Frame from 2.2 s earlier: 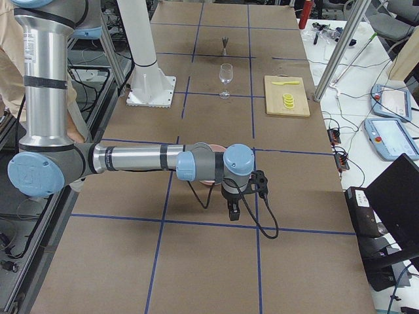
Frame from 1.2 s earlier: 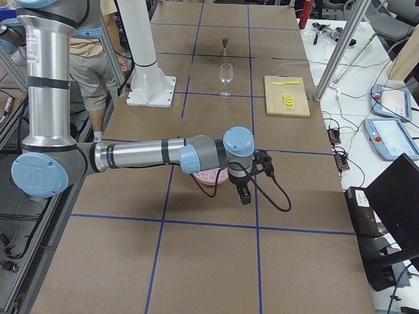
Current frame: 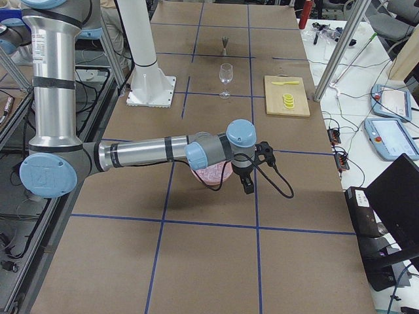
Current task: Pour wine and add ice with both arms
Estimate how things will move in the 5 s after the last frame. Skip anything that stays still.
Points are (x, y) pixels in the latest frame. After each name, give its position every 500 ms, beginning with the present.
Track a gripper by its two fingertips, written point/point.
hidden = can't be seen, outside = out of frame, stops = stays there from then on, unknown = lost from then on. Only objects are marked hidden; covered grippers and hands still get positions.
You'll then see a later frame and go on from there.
robot's left gripper: outside (250, 8)/(246, 13) (239, 17)/(236, 23) (231, 28)/(231, 34) (228, 35)/(228, 41) (227, 40)/(226, 47) (225, 44)/(225, 50) (225, 47)/(225, 50) stops

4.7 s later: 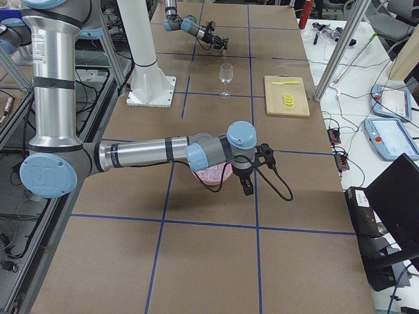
steel jigger: (225, 46) (225, 43) (226, 40) (228, 40) (230, 44) (232, 48) (232, 51) (231, 53) (232, 53) (233, 51) (234, 48)
robot's left gripper: (225, 49)/(225, 51) (225, 48)/(225, 50) (227, 45)/(226, 47) (228, 39)/(227, 41) (231, 44)/(229, 46) (233, 51)/(231, 54) (233, 56)/(231, 59) (233, 57)/(232, 60) (235, 56)/(233, 59) (236, 53)/(235, 56) (238, 50)/(236, 53)

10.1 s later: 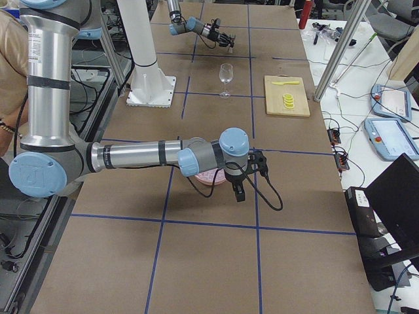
robot's left gripper: (232, 47)/(232, 48) (228, 47)/(228, 49) (226, 49)/(226, 51) (226, 48)/(225, 51) (226, 42)/(224, 49) (228, 33)/(227, 40) (235, 27)/(232, 35) (250, 17)/(245, 27) outside/(255, 9) outside outside/(233, 1)
robot's right gripper: (233, 177)/(239, 198) (233, 177)/(239, 198) (233, 177)/(239, 198) (233, 177)/(239, 198) (234, 176)/(239, 197) (234, 175)/(240, 196) (234, 175)/(240, 196) (235, 175)/(241, 195) (235, 174)/(241, 195) (236, 174)/(242, 194) (235, 159)/(241, 178)

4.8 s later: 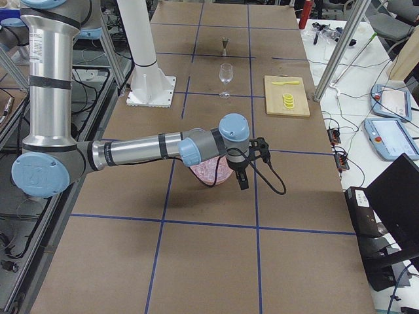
clear ice cube: (212, 169) (212, 169) (212, 169) (212, 169) (212, 169) (212, 169) (215, 156) (218, 137) (222, 105) (225, 74) (227, 62)
robot's right gripper: (237, 166)/(243, 186) (230, 147)/(234, 165) (217, 151)/(221, 166) (212, 157)/(215, 170) (211, 159)/(213, 170) (211, 163)/(213, 170) (212, 161)/(213, 164) (220, 132)/(221, 135) (226, 93)/(227, 96) (225, 64)/(225, 67) (229, 59)/(229, 62)

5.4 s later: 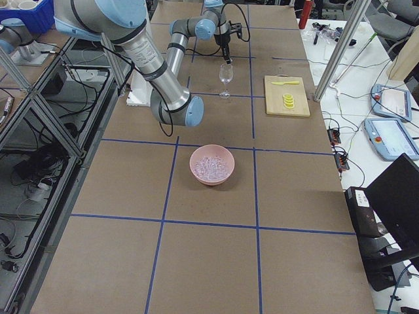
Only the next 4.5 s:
clear ice cube: (228, 63) (228, 65) (227, 67) (226, 73) (226, 79) stops
robot's left gripper: outside/(232, 0) outside/(232, 0) outside/(232, 0) outside/(231, 1) outside/(225, 1) stops
robot's right gripper: (229, 62)/(229, 65) (227, 64)/(227, 66) (226, 59)/(227, 68) (233, 63)/(234, 74) (250, 92)/(256, 105) (253, 138)/(262, 154) (229, 186)/(236, 207) (213, 202)/(216, 225) (211, 203)/(212, 226) (210, 203)/(212, 226)

